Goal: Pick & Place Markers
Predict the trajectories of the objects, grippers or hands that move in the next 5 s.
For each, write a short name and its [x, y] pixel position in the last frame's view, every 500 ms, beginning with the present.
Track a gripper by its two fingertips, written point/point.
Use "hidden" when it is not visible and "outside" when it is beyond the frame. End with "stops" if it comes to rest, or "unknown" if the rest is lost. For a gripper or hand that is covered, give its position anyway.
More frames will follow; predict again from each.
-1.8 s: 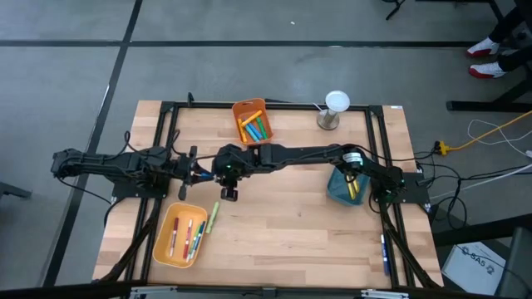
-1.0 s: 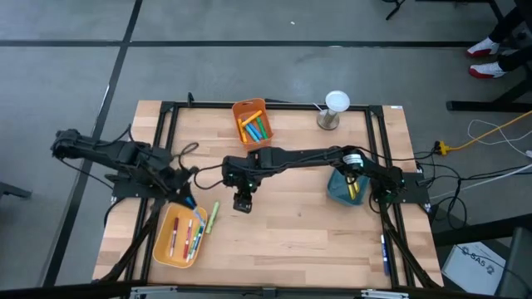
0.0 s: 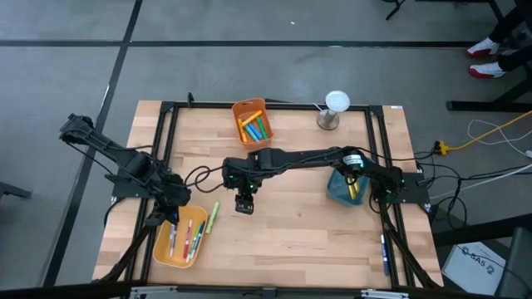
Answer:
robot's left gripper: [178, 222]/[176, 224] [179, 220]/[178, 223] [181, 218]/[177, 225] [186, 214]/[182, 220] [198, 200]/[196, 208] [204, 191]/[201, 199] [207, 187]/[205, 196] stops
robot's right gripper: [237, 204]/[239, 194] [237, 200]/[238, 190] [238, 201]/[239, 191] [238, 194]/[239, 184] [245, 181]/[247, 171] [245, 165]/[248, 156] [244, 164]/[246, 155] [247, 162]/[249, 153] [248, 157]/[248, 157] [243, 160]/[244, 154] [232, 175]/[231, 168]

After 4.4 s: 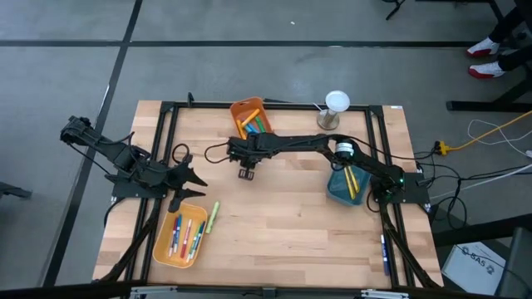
red-capped white pen: [246, 161] hidden hidden [241, 178] [241, 181] [242, 184] [248, 186] [253, 188] [250, 188] [242, 186] [234, 184]
robot's right gripper: [246, 160]/[247, 155] [231, 167]/[232, 160] [232, 174]/[231, 167] [232, 178]/[233, 169] [239, 190]/[240, 178] [239, 189]/[240, 181] [239, 187]/[240, 185] [245, 192]/[245, 190] [254, 190]/[254, 189] [239, 186]/[239, 184] [230, 185]/[230, 183]

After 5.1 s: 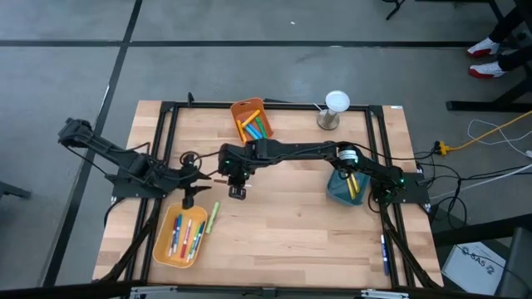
red-capped white pen: [233, 184] [230, 184] [228, 184] [228, 184] [222, 189] [209, 203] [196, 218] [180, 235] [175, 233] [172, 237] [172, 237]
robot's left gripper: [211, 180]/[211, 187] [217, 179]/[217, 187] [219, 181]/[219, 188] [219, 183]/[219, 185] [217, 188]/[217, 190] [204, 202]/[204, 203] [192, 209]/[191, 211] [175, 224]/[174, 226] [168, 221]/[167, 223] [172, 217]/[170, 222] [181, 213]/[179, 218]
robot's right gripper: [229, 185]/[229, 183] [225, 186]/[225, 184] [223, 186]/[223, 183] [223, 186]/[223, 184] [222, 192]/[222, 188] [233, 204]/[234, 195] [242, 205]/[244, 196] [243, 204]/[244, 195] [242, 198]/[243, 188] stops

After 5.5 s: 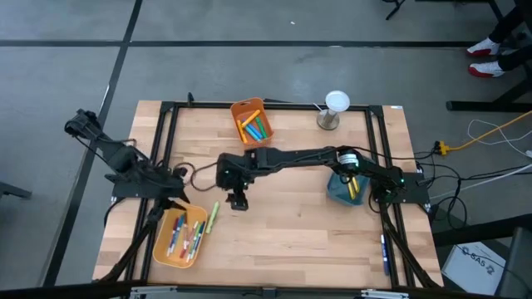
blue-capped white pen: [177, 233] [177, 233] [177, 233] [177, 233] [177, 233] [177, 233] [177, 233] [177, 233] [173, 234] [166, 234] [165, 234]
red-capped white pen: [172, 237] [172, 237] [172, 237] [172, 237] [172, 237] [172, 237] [172, 237] [172, 237] [168, 237] [162, 237] [161, 238]
yellow tray of pens: [180, 235] [180, 235] [180, 235] [180, 235] [180, 235] [180, 235] [180, 235] [180, 235] [177, 234] [170, 233] [169, 233]
robot's left gripper: [188, 204]/[185, 210] [189, 207]/[185, 213] [195, 196]/[192, 202] [203, 188]/[200, 194] [208, 173]/[206, 179] [208, 158]/[208, 164] stops
robot's right gripper: [227, 202]/[226, 191] [220, 217]/[215, 206] [217, 216]/[212, 205] [217, 215]/[212, 205] [217, 216]/[212, 205] [218, 213]/[214, 203] [217, 212]/[213, 201] [218, 212]/[213, 202] [222, 215]/[219, 209] [222, 217]/[221, 213] [232, 217]/[231, 214]

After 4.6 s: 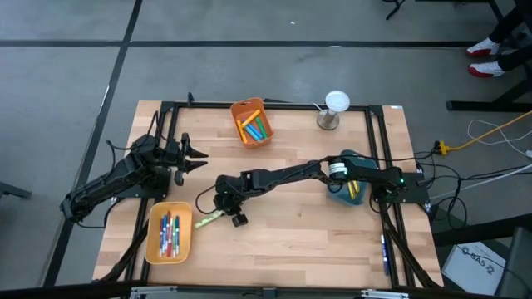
light green highlighter: [209, 219] [221, 219] [225, 207] [238, 189] [251, 164] [261, 138] [263, 124] [257, 122] [256, 126] [260, 132] [259, 135]
robot's right gripper: [223, 217]/[221, 214] [234, 215]/[233, 212] [235, 206]/[234, 203] [248, 190]/[247, 187] [264, 169]/[264, 166] [267, 144]/[268, 142] [268, 133]/[270, 131] [266, 127]/[269, 126] [251, 126]/[255, 124] [253, 122]/[257, 121] [250, 126]/[256, 124]

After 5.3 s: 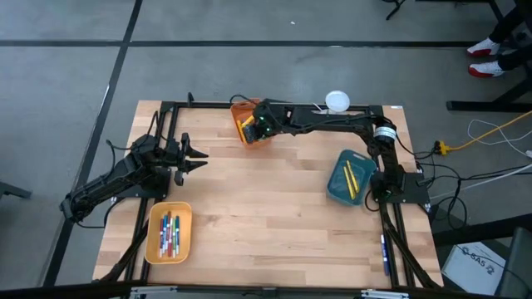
robot's right gripper: [250, 129]/[256, 126] [252, 179]/[254, 171] [266, 197]/[265, 190] [292, 194]/[289, 186] [292, 189]/[290, 181] [270, 202]/[271, 196] [290, 237]/[295, 232] [310, 247]/[317, 244] [327, 248]/[335, 245] [358, 259]/[366, 255] [379, 259]/[387, 256]

